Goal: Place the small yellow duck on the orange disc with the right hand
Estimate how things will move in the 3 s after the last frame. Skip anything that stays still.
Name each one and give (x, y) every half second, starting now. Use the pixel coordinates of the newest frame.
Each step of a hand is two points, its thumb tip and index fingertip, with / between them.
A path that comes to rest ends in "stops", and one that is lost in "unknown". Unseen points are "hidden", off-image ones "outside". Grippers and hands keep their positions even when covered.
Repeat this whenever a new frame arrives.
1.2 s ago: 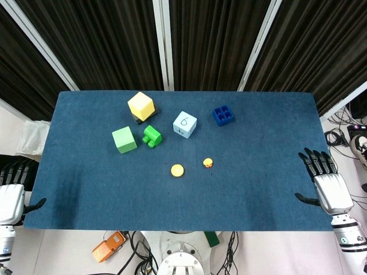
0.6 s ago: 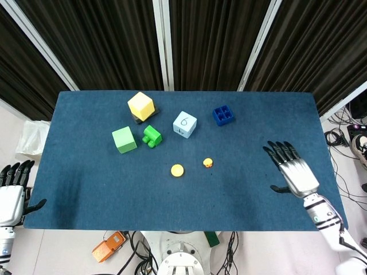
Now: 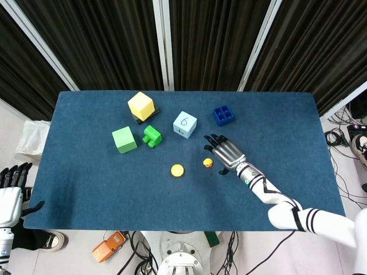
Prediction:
small yellow duck: (208, 163) (207, 162) (199, 163) (184, 167) (178, 169) stops
left robot hand: (44, 202)/(32, 163) (41, 204)/(28, 166) (40, 206)/(26, 168) (39, 207)/(24, 169) (38, 208)/(23, 171) (39, 206)/(25, 168) (41, 202)/(28, 164)
right robot hand: (220, 172)/(205, 148) (212, 169)/(203, 153) (202, 168)/(196, 157) (188, 171)/(181, 160) (183, 174)/(171, 158) (200, 166)/(186, 141) (228, 153)/(217, 123)

